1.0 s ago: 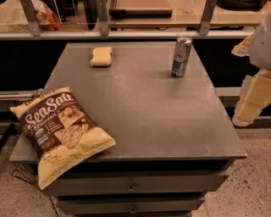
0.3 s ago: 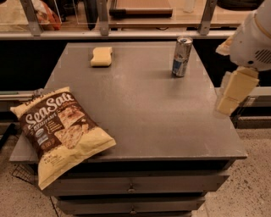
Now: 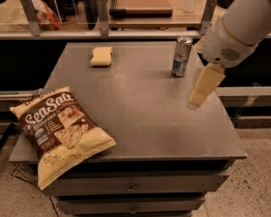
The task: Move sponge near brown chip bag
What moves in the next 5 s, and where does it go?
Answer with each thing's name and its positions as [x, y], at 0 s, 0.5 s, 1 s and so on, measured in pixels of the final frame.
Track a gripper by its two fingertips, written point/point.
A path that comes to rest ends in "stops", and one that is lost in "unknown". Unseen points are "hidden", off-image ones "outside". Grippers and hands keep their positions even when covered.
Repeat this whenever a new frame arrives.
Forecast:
yellow sponge: [102, 57] [102, 57] [102, 57] [102, 57] [102, 57] [102, 57] [102, 57] [102, 56] [102, 56] [107, 50] [110, 45]
robot gripper: [191, 107]/[194, 49] [172, 100]/[179, 45] [150, 93]/[159, 44] [125, 86]/[136, 46] [101, 79]/[113, 48] [95, 70]/[111, 43] [96, 68]/[110, 43] [98, 67]/[110, 46] [100, 65]/[108, 51] [108, 60]/[113, 48] [111, 56]/[116, 45]

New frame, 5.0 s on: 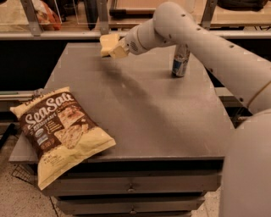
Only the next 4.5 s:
yellow sponge: [110, 45] [118, 53] [128, 68] [139, 85] [145, 100] [144, 103] [140, 106] [139, 109] stops
robot gripper: [111, 56]/[116, 45] [124, 65]/[126, 50] [138, 78]/[137, 62] [151, 94]/[147, 77] [160, 109]/[153, 91] [159, 111]/[152, 93] [156, 115]/[147, 95] [160, 127]/[137, 80] [158, 125]/[134, 69] [157, 119]/[142, 67]

